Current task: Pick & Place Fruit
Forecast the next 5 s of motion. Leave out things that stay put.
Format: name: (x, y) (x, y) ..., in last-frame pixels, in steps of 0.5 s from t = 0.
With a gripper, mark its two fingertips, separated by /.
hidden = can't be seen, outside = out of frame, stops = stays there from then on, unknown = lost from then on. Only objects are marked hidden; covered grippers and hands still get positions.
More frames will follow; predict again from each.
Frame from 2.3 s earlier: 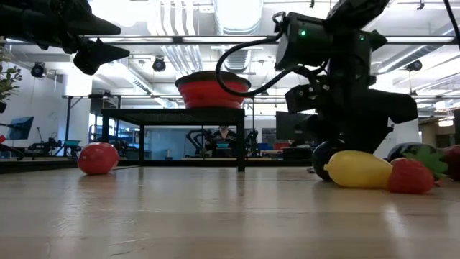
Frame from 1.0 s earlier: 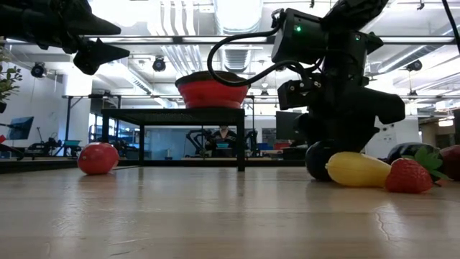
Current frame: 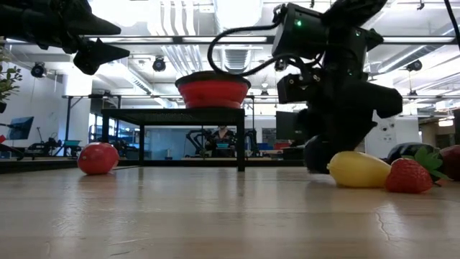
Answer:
dark purple eggplant: (321, 154) (268, 90) (232, 34) (231, 47) (231, 64) (231, 74) (231, 76) (231, 76) (230, 77) stops
robot's right gripper: (327, 172)/(311, 170) (266, 99)/(256, 104) (221, 31)/(224, 39) (221, 53)/(227, 57) (222, 55)/(230, 60) (235, 45)/(241, 50) (243, 35)/(245, 40) (242, 61)/(243, 61) (242, 78)/(242, 78) (243, 70)/(243, 70) (239, 60)/(239, 60)

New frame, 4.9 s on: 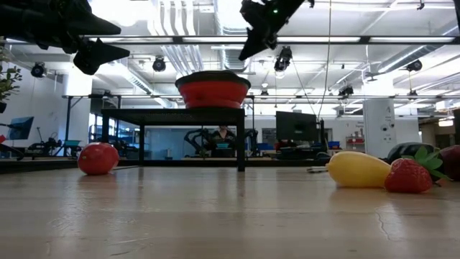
robot's right gripper: (240, 60)/(240, 60) (229, 78)/(229, 78) (258, 53)/(258, 53) (287, 10)/(287, 10) (322, 17)/(321, 17) (341, 76)/(340, 78) (338, 120)/(346, 122) (338, 143)/(352, 145) (339, 161)/(352, 163) (340, 171)/(351, 172) (340, 171)/(350, 172)

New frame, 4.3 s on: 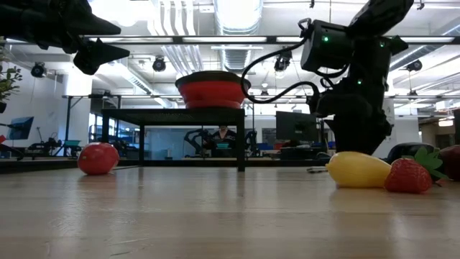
small red fruit: hidden hidden hidden (310, 130) (256, 50) hidden hidden hidden hidden hidden hidden
robot's right gripper: (340, 171)/(352, 172) (340, 171)/(350, 172) (339, 171)/(349, 171) (296, 131)/(304, 136) (246, 49)/(253, 60) (228, 53)/(236, 61) (226, 57)/(238, 65) (233, 36)/(243, 47) outside/(251, 10) outside outside/(318, 3)

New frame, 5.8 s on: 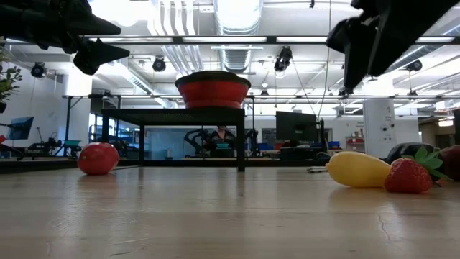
yellow mango: (362, 170) (362, 170) (360, 170) (359, 170) (358, 170) (340, 161) (284, 97) (242, 36) (235, 35) hidden hidden
red strawberry with green leaves: (413, 173) (413, 173) (426, 174) (439, 174) (449, 175) stops
robot's right gripper: (371, 77)/(349, 88) (364, 130)/(340, 134) (360, 161)/(341, 162) (361, 190)/(345, 185) (357, 186)/(345, 183) (346, 184)/(338, 181) (274, 103)/(272, 109) (230, 22)/(233, 31) (234, 38)/(240, 44) (227, 54)/(235, 60) (229, 46)/(238, 53)

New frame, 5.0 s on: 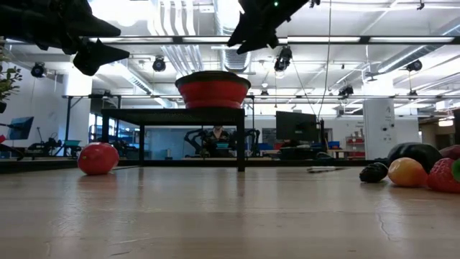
blackberry: (372, 173) (372, 173) (372, 173) (372, 173) (372, 173) (372, 173) (372, 173) (372, 173) (372, 174) (372, 175) (351, 155)
orange peach: (408, 172) (408, 172) (408, 172) (408, 172) (408, 172) (409, 172) (413, 172) (416, 172) stops
robot's right gripper: (229, 46)/(238, 53) (248, 36)/(252, 44) (274, 38)/(274, 48) (313, 11)/(303, 30) (358, 77)/(346, 87) (369, 130)/(355, 134) (372, 164)/(362, 163) (375, 185)/(365, 180) (372, 186)/(365, 182) stops

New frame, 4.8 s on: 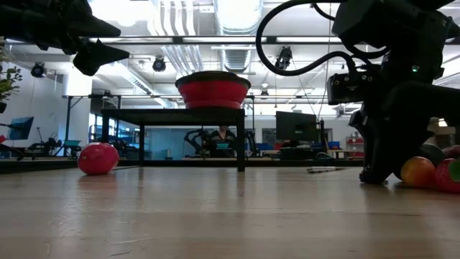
blackberry: (372, 175) (320, 125) (268, 76) (236, 44) (237, 42) (236, 45) (232, 47) hidden hidden hidden hidden
robot's right gripper: (372, 186)/(367, 183) (365, 184)/(361, 182) (278, 107)/(278, 110) (226, 32)/(230, 37) (237, 50)/(241, 53) (233, 46)/(237, 49) (228, 47)/(234, 52) (245, 34)/(252, 42) (289, 49)/(292, 57) (330, 64)/(326, 72) (362, 110)/(351, 112)

